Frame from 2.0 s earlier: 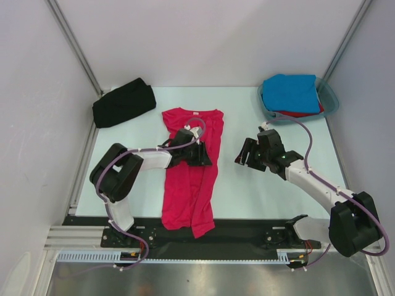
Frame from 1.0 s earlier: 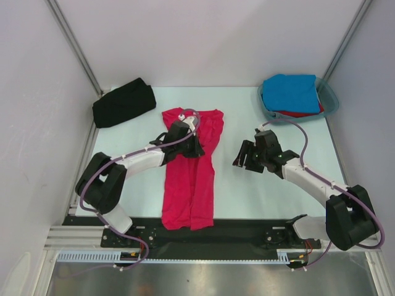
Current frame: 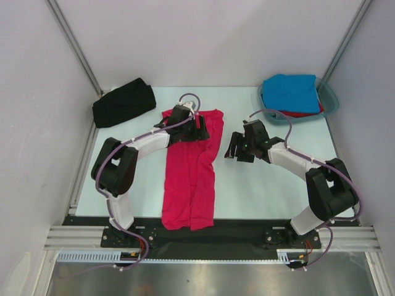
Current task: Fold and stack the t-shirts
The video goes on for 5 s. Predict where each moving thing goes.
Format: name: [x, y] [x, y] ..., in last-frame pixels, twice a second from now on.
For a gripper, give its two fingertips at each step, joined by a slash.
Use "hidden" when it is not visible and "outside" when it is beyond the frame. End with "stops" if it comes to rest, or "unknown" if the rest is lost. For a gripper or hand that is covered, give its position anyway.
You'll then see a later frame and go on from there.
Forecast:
robot's left gripper: [194, 138]/[209, 136] [199, 138]/[210, 137] [206, 133]/[206, 133] [196, 120]/[196, 120] [177, 123]/[194, 120] [188, 114]/[204, 111] [196, 120]/[209, 120] [203, 120]/[204, 120] [195, 116]/[195, 116] [179, 108]/[196, 106] [170, 122]/[188, 120]
robot's right gripper: [226, 156]/[237, 159] [226, 154]/[237, 157] [227, 155]/[237, 158] [227, 155]/[238, 158] [226, 156]/[237, 159] [225, 155]/[236, 158] [225, 154]/[236, 157] [226, 154]/[236, 157] [226, 154]/[236, 157] [225, 154]/[236, 157] [221, 127]/[230, 131]

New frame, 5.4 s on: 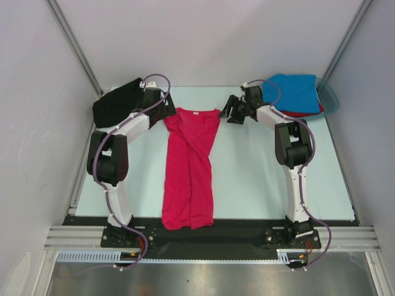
crimson t-shirt: [190, 168] [190, 168] [190, 168] [190, 170] [194, 158] [201, 149] stops
robot's left gripper: [156, 116]/[173, 111] [157, 125]/[172, 117] [173, 115]/[185, 108] [185, 113]/[188, 110] [189, 97]/[189, 97] [184, 99]/[192, 91] [175, 120]/[186, 111] [175, 166]/[190, 160] [177, 175]/[195, 171] [177, 177]/[194, 175] [174, 181]/[191, 178]
robot's right gripper: [219, 117]/[228, 121] [218, 115]/[226, 120] [214, 116]/[220, 121] [211, 120]/[211, 120] [220, 108]/[220, 108] [228, 92]/[237, 100] [222, 115]/[235, 122] [215, 167]/[232, 171] [204, 188]/[223, 187] [213, 194]/[214, 194] [224, 197]/[229, 197]

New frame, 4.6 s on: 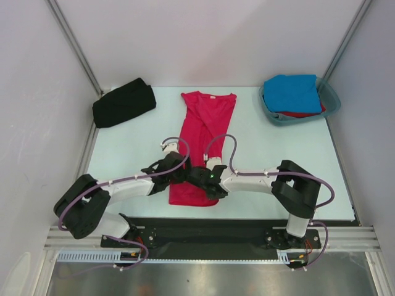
crimson t-shirt: [201, 149] [203, 151] [202, 154] [201, 157] stops
robot's left gripper: [176, 178]/[193, 175] [175, 182]/[191, 179] [169, 194]/[188, 192] [169, 198]/[189, 198] [165, 192]/[185, 191] [162, 203]/[180, 200] [166, 205]/[184, 202] [170, 201]/[186, 196] [169, 205]/[184, 201] [174, 209]/[181, 206] [179, 209]/[179, 209]
robot's right gripper: [216, 195]/[218, 194] [225, 198]/[242, 199] [234, 186]/[256, 189] [228, 193]/[249, 197] [226, 192]/[245, 198] [227, 194]/[245, 199] [231, 200]/[247, 206] [227, 199]/[242, 205] [219, 198]/[232, 204] [214, 207]/[223, 210] [225, 214]/[225, 214]

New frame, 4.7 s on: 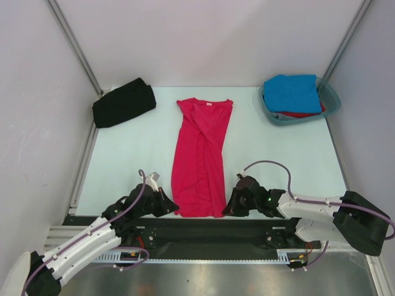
crimson t-shirt: [201, 158] [203, 162] [203, 166] [203, 154] [203, 146] [202, 141] stops
robot's left gripper: [178, 208]/[178, 208] [180, 212]/[180, 212] [178, 215]/[178, 215] [184, 189]/[184, 189] [184, 161]/[184, 161] [181, 143]/[181, 143] [179, 139]/[189, 136] [175, 127]/[186, 124] [190, 143]/[197, 140] [196, 142]/[202, 139] [192, 137]/[199, 134]
robot's right gripper: [223, 213]/[223, 213] [230, 212]/[230, 212] [232, 220]/[232, 220] [221, 189]/[221, 189] [219, 163]/[219, 163] [221, 144]/[221, 144] [224, 135]/[227, 135] [229, 121]/[234, 121] [217, 137]/[218, 137] [210, 144]/[211, 144] [225, 131]/[226, 131]

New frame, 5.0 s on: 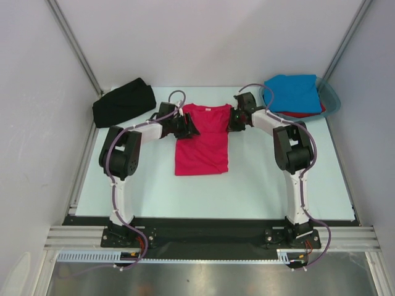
robot's left gripper: [191, 137]/[199, 134] [180, 132]/[191, 131] [182, 173]/[193, 172] [182, 171]/[192, 170] [182, 170]/[193, 169] [182, 169]/[193, 168] [180, 169]/[192, 168] [171, 165]/[187, 163] [174, 168]/[186, 163] [181, 171]/[188, 167] [180, 177]/[184, 175]
robot's right gripper: [226, 130]/[227, 131] [226, 137]/[231, 137] [230, 168]/[239, 167] [227, 168]/[236, 166] [224, 169]/[228, 169] [231, 168]/[231, 168] [234, 167]/[248, 165] [232, 164]/[243, 167] [227, 163]/[236, 169] [224, 164]/[230, 168] [219, 172]/[221, 174]

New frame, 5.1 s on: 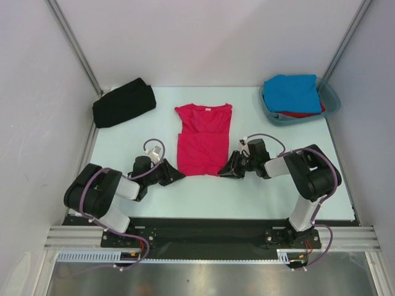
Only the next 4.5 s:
crimson t-shirt: [204, 139] [204, 139] [204, 139] [204, 140] [204, 140] [203, 144] [202, 150] [202, 153] [199, 145] [203, 141]
robot's left gripper: [182, 176]/[185, 175] [179, 171]/[189, 167] [169, 169]/[182, 164] [177, 165]/[187, 161] [182, 170]/[187, 168] [187, 175]/[187, 175] [181, 191]/[181, 191] [178, 175]/[178, 175] [174, 144]/[174, 144] [181, 132]/[181, 132]
robot's right gripper: [218, 173]/[220, 174] [218, 171]/[222, 174] [219, 171]/[223, 173] [220, 171]/[224, 173] [221, 171]/[224, 173] [225, 173]/[225, 173] [231, 182]/[231, 182] [230, 169]/[230, 169] [223, 143]/[223, 143] [223, 120]/[223, 120]

